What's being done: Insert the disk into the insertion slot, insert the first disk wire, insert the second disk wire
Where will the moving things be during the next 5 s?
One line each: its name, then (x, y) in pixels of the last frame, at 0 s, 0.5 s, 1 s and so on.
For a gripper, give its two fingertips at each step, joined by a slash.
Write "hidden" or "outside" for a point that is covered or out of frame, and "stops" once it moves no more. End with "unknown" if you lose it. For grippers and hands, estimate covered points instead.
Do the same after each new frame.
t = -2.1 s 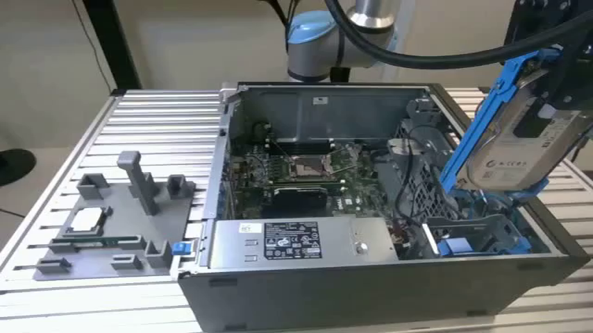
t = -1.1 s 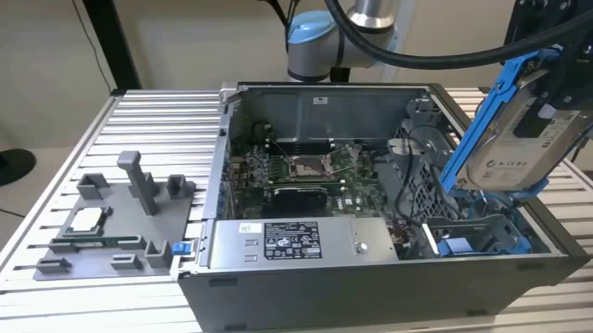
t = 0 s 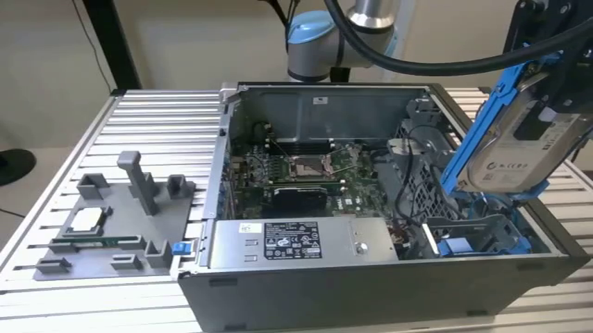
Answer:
hard disk in blue caddy: (524, 135) (525, 141) (525, 146) (525, 147) (525, 148) (524, 150) (523, 151) (521, 152) (520, 154) stops
gripper: (514, 129)/(514, 129) (515, 137)/(515, 137) (515, 142)/(515, 142) (515, 143)/(515, 143) (515, 143)/(515, 143) (514, 144)/(514, 144) (513, 145)/(513, 145) (512, 146)/(512, 146) (511, 148)/(511, 148) stops

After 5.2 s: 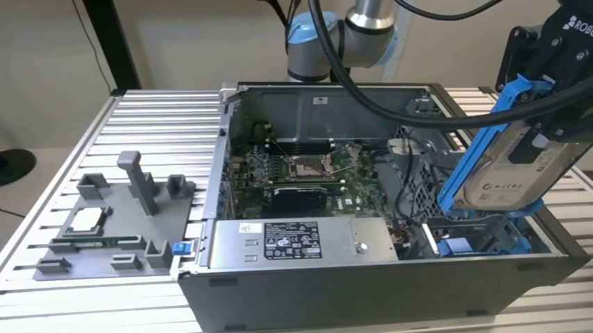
hard disk in blue caddy: (518, 157) (516, 160) (515, 162) (513, 165) (512, 168) (510, 171) (509, 174) (506, 178) (504, 180) stops
gripper: (509, 151)/(509, 151) (509, 152)/(509, 152) (506, 156)/(506, 156) (503, 161)/(503, 161) (502, 165)/(502, 165) (502, 168)/(502, 168) (502, 168)/(502, 168) (498, 171)/(498, 171) stops

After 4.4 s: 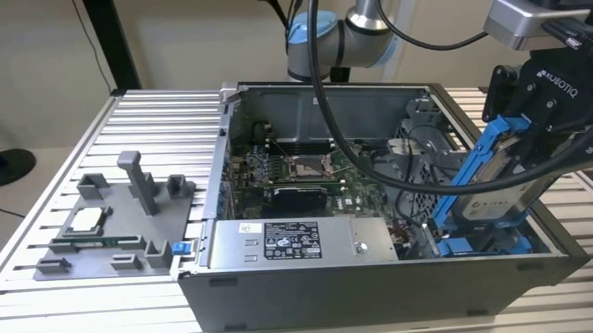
hard disk in blue caddy: (502, 181) (502, 182) (501, 183) (500, 184) (498, 188) (496, 191) (497, 193) (499, 193) (499, 193) (499, 196) (497, 197)
gripper: (495, 174)/(495, 174) (495, 174)/(495, 174) (495, 174)/(495, 174) (494, 176)/(494, 176) (492, 181)/(492, 181) (489, 183)/(489, 183) (491, 188)/(491, 188) (493, 184)/(493, 184) (492, 184)/(492, 184) (493, 187)/(493, 187) (491, 189)/(491, 189)

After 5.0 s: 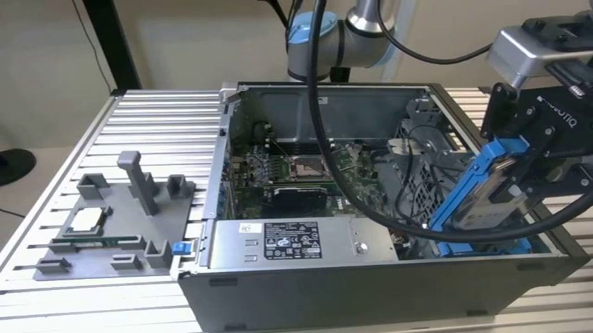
hard disk in blue caddy: (497, 197) (494, 198) (494, 197) (497, 193) (499, 198) (499, 203) (496, 201) (493, 201) (489, 205) (485, 209) (482, 214)
gripper: (491, 189)/(491, 189) (488, 192)/(488, 192) (490, 185)/(490, 185) (491, 184)/(491, 184) (496, 193)/(496, 193) (494, 194)/(494, 194) (490, 194)/(490, 194) (487, 192)/(487, 192) (484, 195)/(484, 195) (480, 200)/(480, 200) (477, 205)/(477, 205)

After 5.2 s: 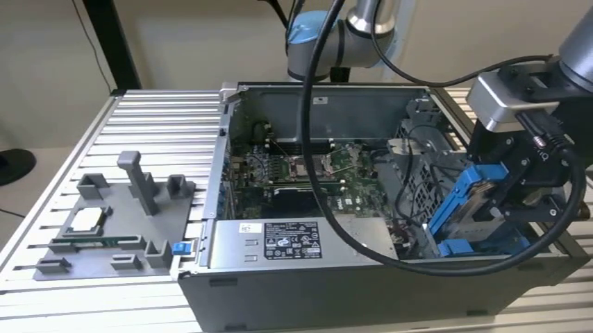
hard disk in blue caddy: (480, 216) (476, 220) (472, 226) (466, 235) (461, 244) (455, 253) stops
gripper: (475, 207)/(475, 207) (472, 212)/(472, 212) (469, 217)/(469, 217) (457, 183)/(493, 246) (459, 181)/(495, 244) (464, 172)/(502, 236) (471, 160)/(511, 224) (469, 155)/(508, 218) (464, 148)/(501, 208) (460, 143)/(496, 200) (458, 141)/(494, 196)

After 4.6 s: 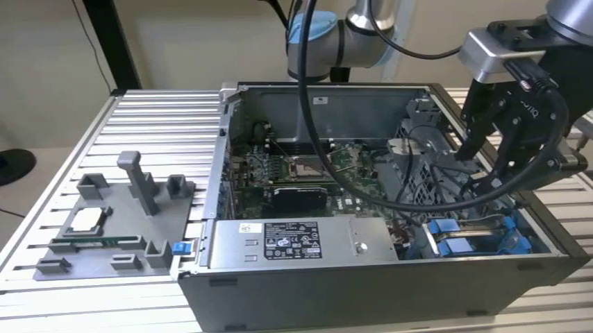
gripper: (459, 142)/(495, 199) (458, 141)/(494, 196) (458, 140)/(493, 194) (459, 141)/(495, 195) (459, 142)/(498, 197) (460, 144)/(499, 199) (459, 144)/(500, 199) (459, 143)/(502, 199) (461, 144)/(503, 199) (460, 145)/(503, 201) (474, 178)/(474, 178)

